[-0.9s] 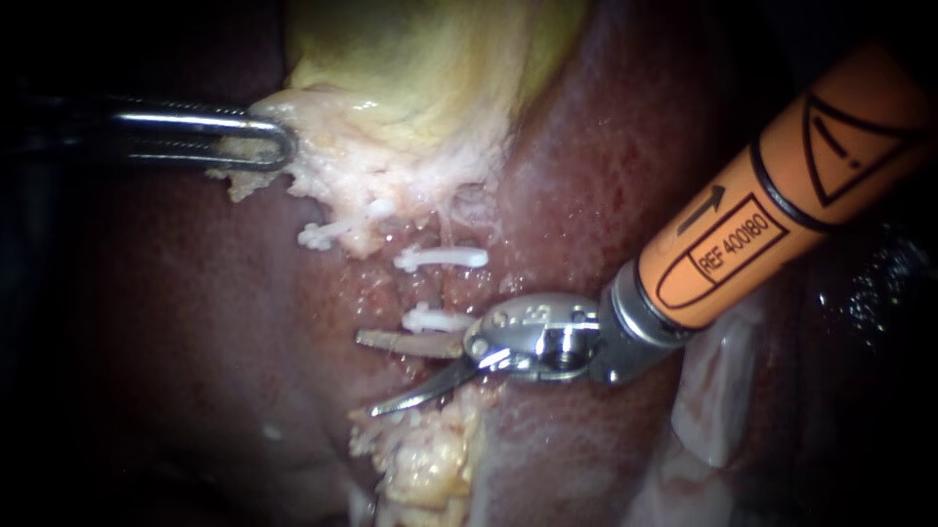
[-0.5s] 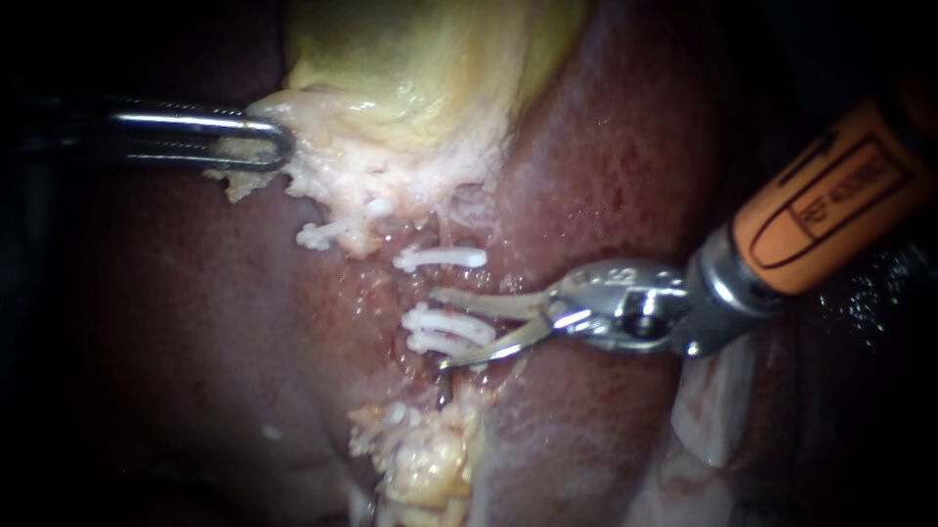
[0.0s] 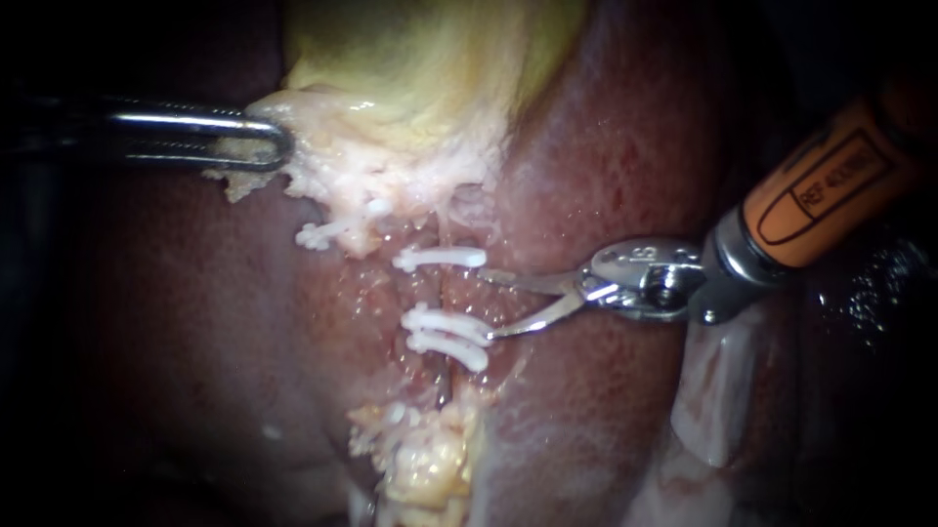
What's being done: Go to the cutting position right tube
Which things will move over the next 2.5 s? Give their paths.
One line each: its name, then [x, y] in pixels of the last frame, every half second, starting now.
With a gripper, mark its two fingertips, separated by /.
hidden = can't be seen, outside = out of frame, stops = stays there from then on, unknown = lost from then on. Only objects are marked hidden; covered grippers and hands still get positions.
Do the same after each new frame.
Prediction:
thin tube with white clips: [443, 300] [435, 299] [437, 301] [435, 305] [432, 305] [432, 318]
right gripper: [478, 275]/[488, 335] [446, 278]/[451, 334] [400, 287]/[410, 349] [356, 297]/[368, 360] [328, 294]/[339, 360] [324, 309]/[334, 382]

